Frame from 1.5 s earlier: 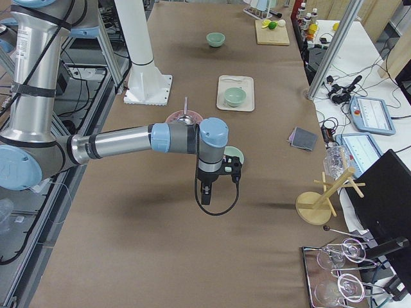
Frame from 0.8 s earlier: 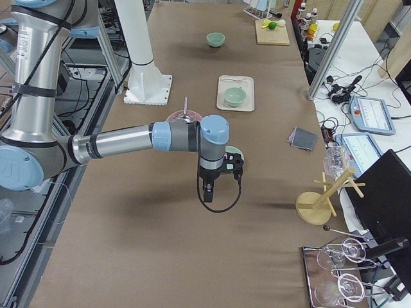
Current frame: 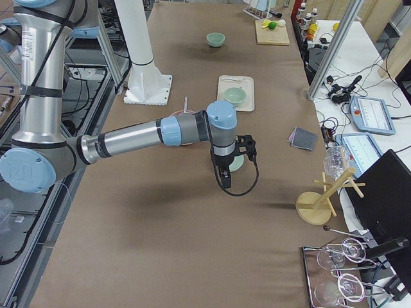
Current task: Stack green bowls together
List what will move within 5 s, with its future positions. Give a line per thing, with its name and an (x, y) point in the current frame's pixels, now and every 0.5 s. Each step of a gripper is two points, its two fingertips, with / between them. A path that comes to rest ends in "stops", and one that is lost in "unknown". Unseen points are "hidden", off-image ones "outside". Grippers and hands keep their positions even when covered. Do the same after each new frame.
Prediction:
robot's left gripper: outside outside outside outside (227, 9)/(224, 13) (223, 20)/(220, 26) (219, 27)/(215, 32) (217, 30)/(214, 35) (216, 34)/(215, 36) stops
robot's right gripper: (221, 166)/(226, 186) (223, 160)/(229, 180) (223, 166)/(228, 186) (219, 161)/(223, 180) (220, 154)/(222, 172) stops

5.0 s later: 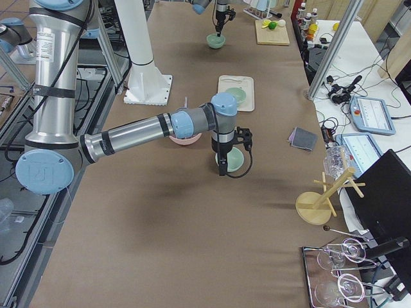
green bowl: (216, 41) (221, 45) (226, 49) (231, 55) (233, 66) (235, 78) (236, 85) (236, 89) (236, 91) (235, 93) (234, 95)
robot's left gripper: (217, 36)/(216, 37) (217, 37)/(217, 38) (225, 41)/(225, 41) (227, 50)/(227, 51) (227, 62)/(228, 63) (230, 73)/(231, 73) (231, 79)/(231, 79) (231, 83)/(231, 84) (231, 85)/(231, 85) (230, 88)/(230, 88) (230, 88)/(230, 89)

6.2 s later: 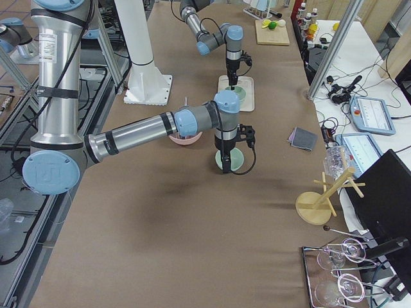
green bowl: (230, 159) (230, 159) (230, 159) (230, 159) (230, 159) (230, 159) (229, 158) (228, 157) (234, 141) (243, 119) (251, 97)
robot's left gripper: (229, 87)/(231, 90) (231, 76)/(235, 82) (229, 51)/(229, 56) (229, 21)/(227, 26) (230, 7)/(227, 12) (230, 6)/(226, 11) (230, 6)/(226, 11) (230, 6)/(226, 11) (232, 3)/(228, 8) outside outside
robot's right gripper: (223, 154)/(226, 172) (223, 156)/(226, 173) (224, 156)/(226, 173) (228, 155)/(229, 172) (229, 160)/(229, 176) (227, 163)/(227, 177) (225, 168)/(225, 176) (226, 169)/(226, 170) (233, 156)/(233, 157) (245, 132)/(245, 133) (245, 104)/(244, 105)

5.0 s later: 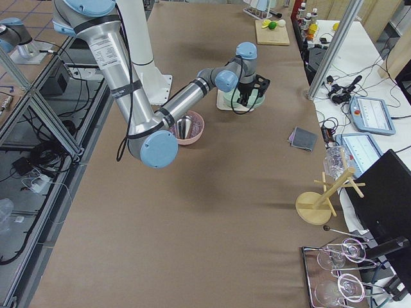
green bowl: (252, 98) (243, 93) (236, 89) (235, 91) stops
robot's right gripper: (245, 105)/(245, 106) (236, 94)/(236, 94) (231, 94)/(230, 95) (228, 97)/(228, 97) (229, 99)/(228, 99) (229, 99)/(228, 99) (229, 99)/(229, 99) (229, 99)/(229, 100) (229, 99)/(229, 100) (230, 99)/(229, 100) (233, 95)/(229, 103)

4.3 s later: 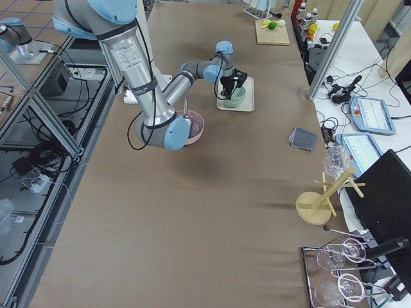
robot's right gripper: (229, 99)/(229, 100) (232, 97)/(229, 102) (237, 92)/(232, 103) (243, 99)/(240, 112) (243, 133)/(244, 148) (224, 175)/(226, 193) (212, 188)/(212, 207) (207, 191)/(203, 212) stops

